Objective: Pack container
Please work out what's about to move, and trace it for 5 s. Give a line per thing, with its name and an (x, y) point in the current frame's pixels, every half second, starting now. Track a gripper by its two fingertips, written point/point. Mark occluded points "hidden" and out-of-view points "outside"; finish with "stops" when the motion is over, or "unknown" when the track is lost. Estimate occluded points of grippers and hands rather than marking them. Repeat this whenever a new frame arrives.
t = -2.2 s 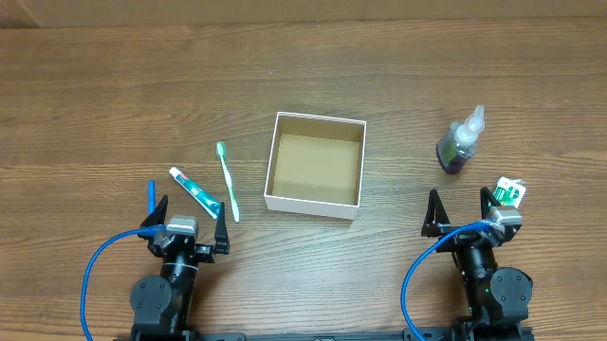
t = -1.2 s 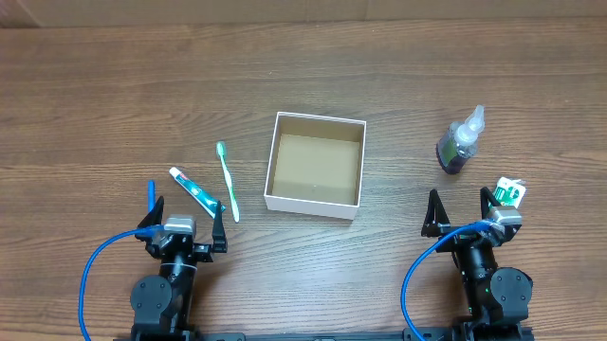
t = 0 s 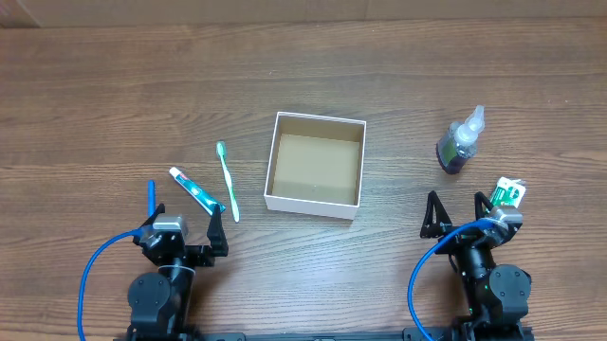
white cardboard box: (316, 165) (316, 165) (316, 165) (318, 165) (323, 166) (329, 167) stops
robot's left gripper: (165, 206)/(215, 206) (147, 206)/(203, 203) (165, 190)/(218, 183) (218, 182)/(221, 181) (270, 184)/(270, 184) (280, 187)/(281, 187) (209, 148)/(248, 144) (138, 143)/(199, 135) stops
robot's right gripper: (432, 194)/(475, 196) (447, 177)/(495, 186) (465, 130)/(516, 150) (465, 130)/(517, 147) (465, 130)/(517, 147) (465, 130)/(517, 147) (464, 131)/(517, 144) (455, 118)/(498, 128) (461, 123)/(488, 129) (466, 123)/(481, 127) (466, 123)/(481, 127)

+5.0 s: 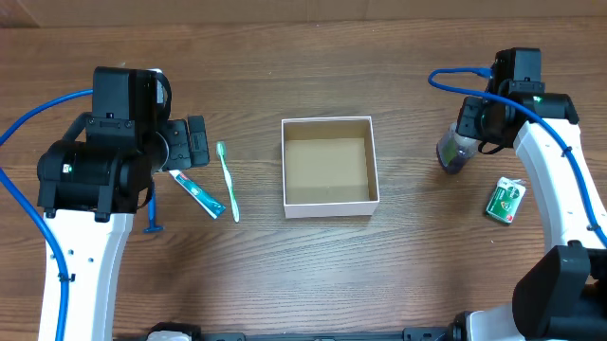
clear pump bottle: (460, 143) (466, 129) (379, 133) (311, 137) stops
robot's right gripper: (466, 123)/(481, 127) (472, 104)/(489, 107) (349, 121)/(365, 114) (304, 116)/(317, 110) (303, 122)/(316, 117) (295, 122)/(323, 112) (348, 85)/(394, 82) (534, 140)/(575, 175) (489, 183)/(527, 211) (487, 190)/(511, 208) (489, 193)/(507, 208)

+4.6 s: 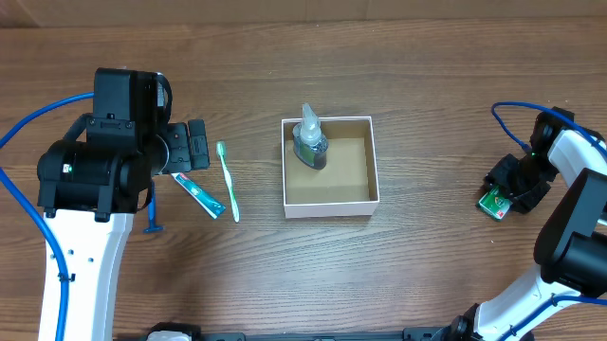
green soap packet: (499, 199) (500, 197) (446, 188) (391, 178) (348, 170) (348, 166) stops
green toothbrush: (229, 181) (229, 181) (229, 181) (229, 181) (229, 181) (229, 181) (229, 181) (229, 181) (229, 181) (229, 182) (233, 168)
robot's left gripper: (136, 148)/(197, 141) (136, 148)/(197, 141) (136, 148)/(197, 141) (136, 148)/(197, 141) (136, 148)/(197, 141) (138, 149)/(198, 140) (193, 168)/(239, 157) (219, 185)/(255, 176) (215, 192)/(252, 183) (228, 180)/(236, 178) (227, 174)/(229, 174)
robot's right gripper: (488, 190)/(510, 207) (491, 189)/(508, 203) (389, 122)/(412, 121) (342, 155)/(362, 151) (337, 153)/(370, 145) (484, 92)/(538, 115) (476, 109)/(523, 134) stops

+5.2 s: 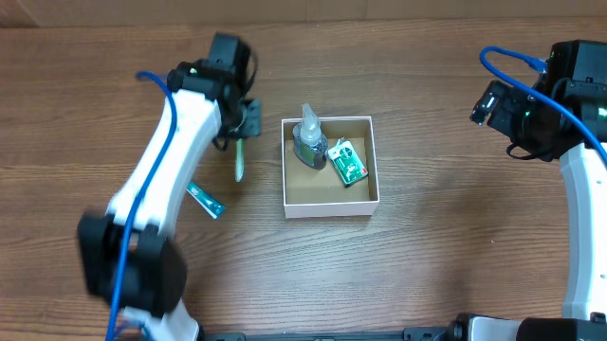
green toothbrush: (240, 141) hidden (340, 192) stops
teal toothpaste tube: (198, 193) (198, 193) (198, 193) (198, 193) (198, 194) (198, 195) (186, 178) hidden hidden hidden (327, 189)
robot's left gripper: (240, 130)/(241, 130) (338, 157)/(338, 158) (308, 156)/(339, 191) (123, 153)/(169, 121) (171, 207)/(206, 181) (187, 194)/(201, 185) (182, 161)/(182, 161) (311, 125)/(312, 126) (328, 169)/(330, 171) (266, 124)/(298, 140) (101, 178)/(147, 155)

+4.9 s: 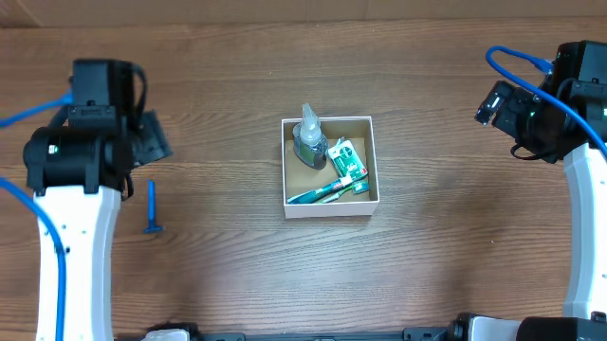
blue razor: (152, 207) (152, 207) (152, 208) (153, 208) (155, 199) (157, 184) hidden hidden (308, 176) stops
robot's left gripper: (102, 158)/(149, 140) (125, 209)/(165, 188) (135, 212)/(172, 192) (147, 210)/(164, 201) (154, 205)/(155, 205) (217, 112)/(217, 113) (334, 169)/(334, 169) (314, 147)/(333, 162) (168, 84)/(226, 82) (135, 101)/(193, 93) (117, 198)/(182, 192)
robot's right gripper: (481, 109)/(528, 136) (482, 109)/(528, 136) (482, 109)/(528, 136) (482, 109)/(528, 136) (482, 109)/(528, 136) (482, 109)/(528, 136) (482, 110)/(528, 136) (476, 108)/(523, 133) (426, 71)/(478, 83) (437, 86)/(491, 101) (451, 171)/(503, 185)

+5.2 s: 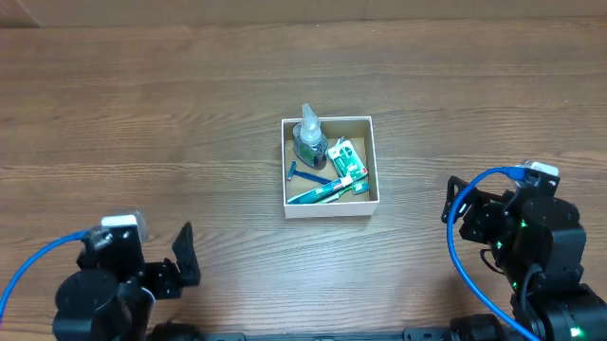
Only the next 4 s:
robot's left gripper: (127, 232)/(188, 226) (133, 253)/(193, 247) (134, 254)/(193, 247) (134, 254)/(193, 247) (134, 254)/(193, 247) (134, 253)/(193, 246) (147, 204)/(202, 202) (170, 194)/(223, 204) (172, 196)/(224, 206)
robot's right gripper: (452, 180)/(503, 194) (450, 185)/(502, 199) (439, 198)/(487, 201) (427, 195)/(477, 190) stops

